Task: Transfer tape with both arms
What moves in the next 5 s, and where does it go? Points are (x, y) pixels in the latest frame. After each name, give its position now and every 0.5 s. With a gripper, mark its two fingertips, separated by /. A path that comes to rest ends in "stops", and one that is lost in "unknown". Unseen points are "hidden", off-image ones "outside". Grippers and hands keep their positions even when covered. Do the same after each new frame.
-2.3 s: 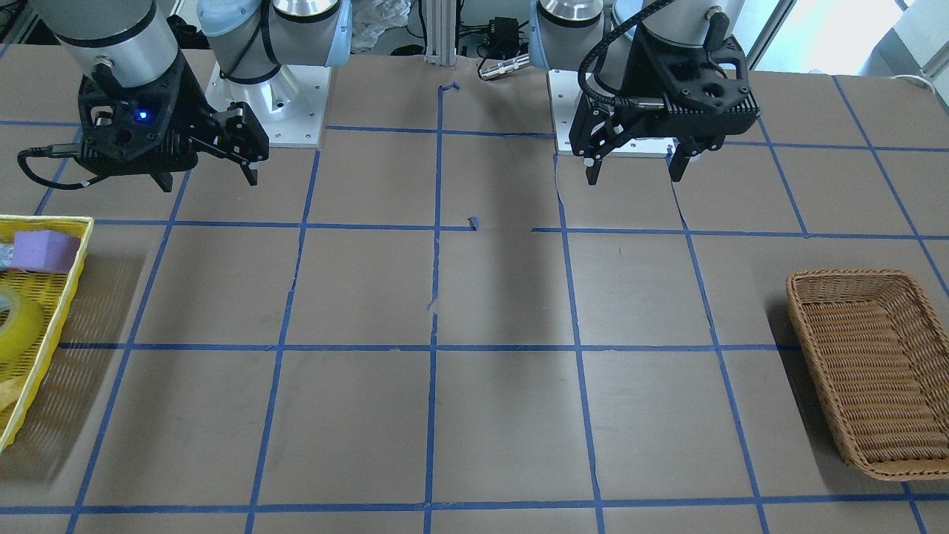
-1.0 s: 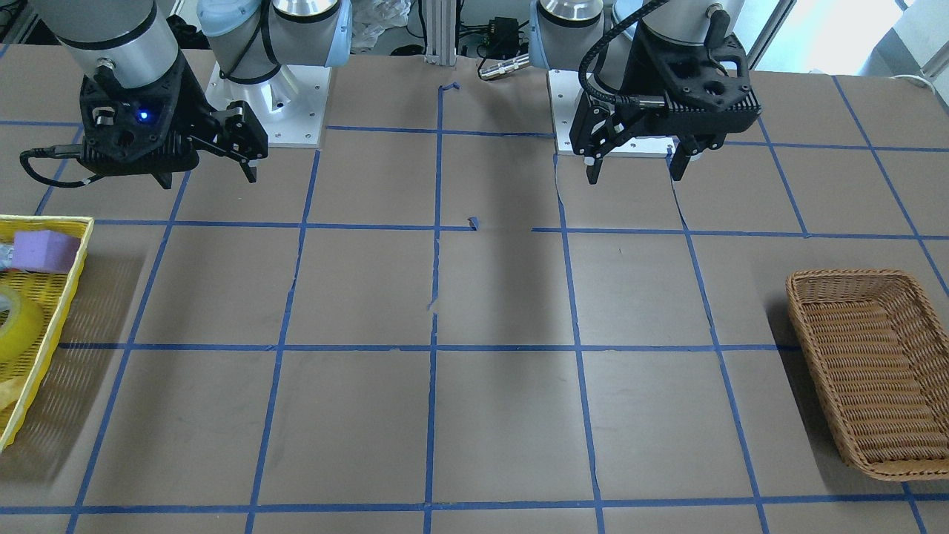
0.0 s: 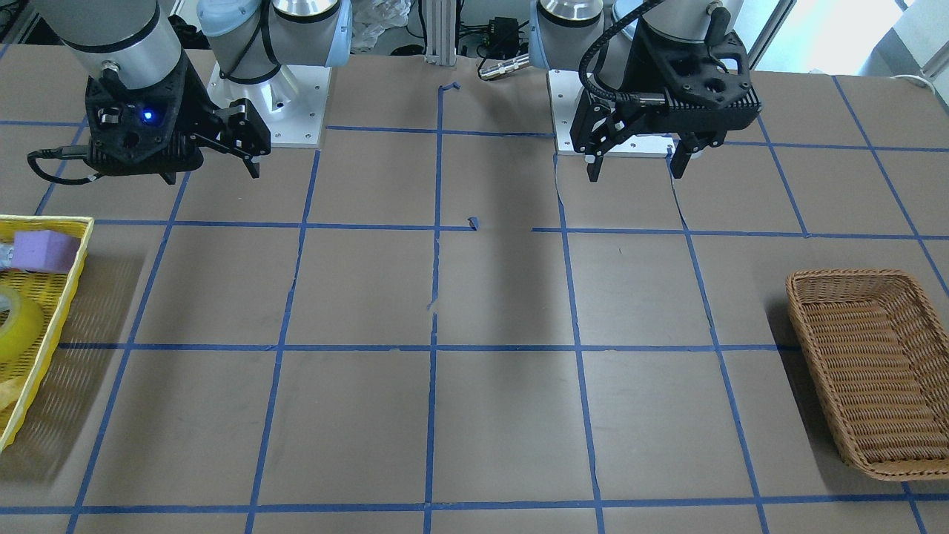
robot's right gripper: (254, 172)/(178, 178) (254, 173)/(178, 179) (249, 179)/(172, 184) (140, 243)/(63, 236) (21, 309)/outside (15, 330)/outside (17, 340)/outside (21, 343)/outside (12, 338)/outside outside (108, 319)/(93, 314)

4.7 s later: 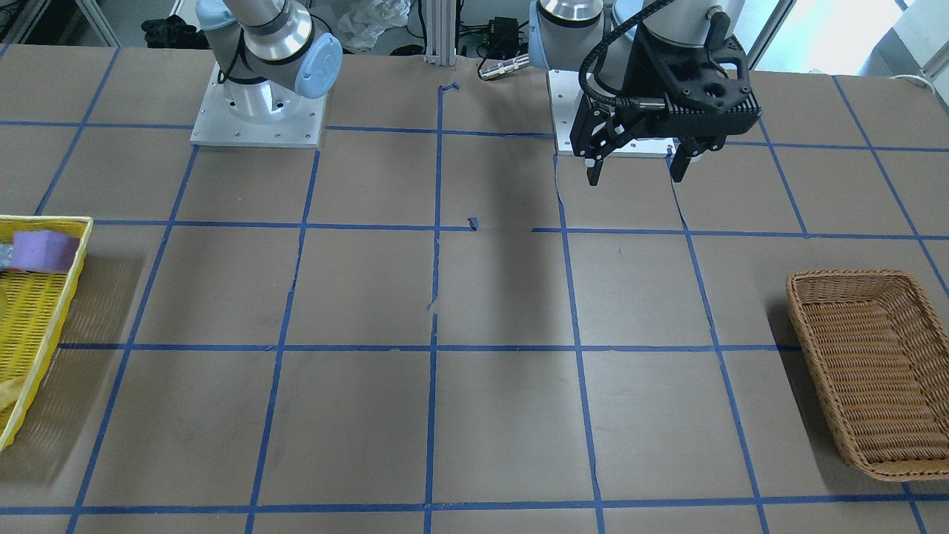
yellow tape roll: hidden hidden (365, 335) (407, 332) (429, 333) (437, 331) (436, 332) (433, 337) (442, 341) (532, 343) (644, 346)
robot's left gripper: (670, 178)/(595, 183) (670, 178)/(595, 182) (670, 177)/(595, 182) (680, 181)/(607, 187) (691, 207)/(624, 215) (619, 259)/(570, 278) (498, 289)/(461, 319) (470, 307)/(438, 336) (458, 321)/(446, 329) (514, 338)/(502, 344) (703, 340)/(688, 339)
robot's right gripper: outside (193, 320)/(179, 315) (390, 332)/(379, 326) (455, 331)/(445, 326) (469, 340)/(449, 332) (413, 337)/(359, 321) (293, 276)/(223, 269) (284, 231)/(212, 227) (290, 219)/(217, 218) (269, 219)/(194, 221) (266, 212)/(190, 213)

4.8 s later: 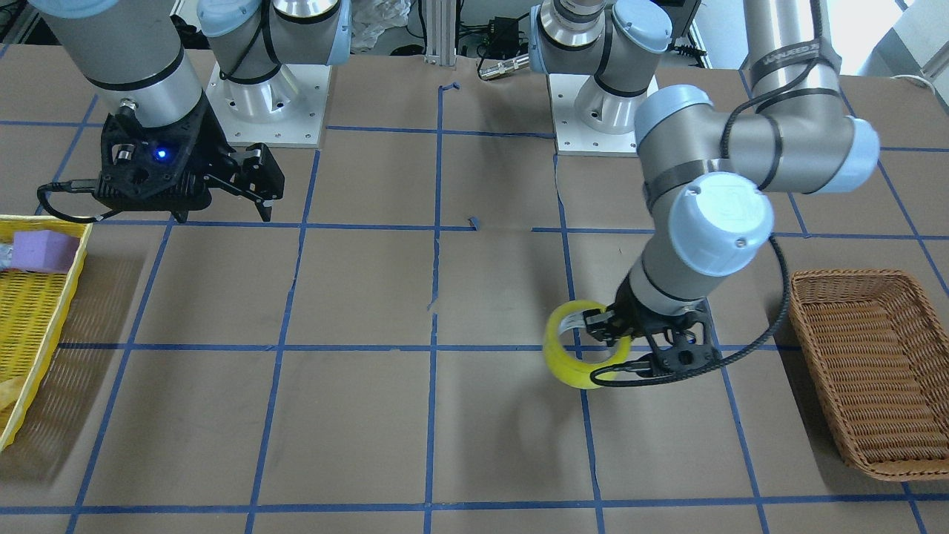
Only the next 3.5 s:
yellow tape roll: (587, 344) (733, 350) (878, 356) (882, 366) (880, 376) stops
robot's left gripper: (624, 337)/(610, 339) (818, 346)/(803, 343) (922, 360)/(907, 356) (938, 355)/(902, 347) (926, 322)/(857, 303) (785, 246)/(714, 247) (650, 200)/(577, 201) (650, 181)/(576, 182)

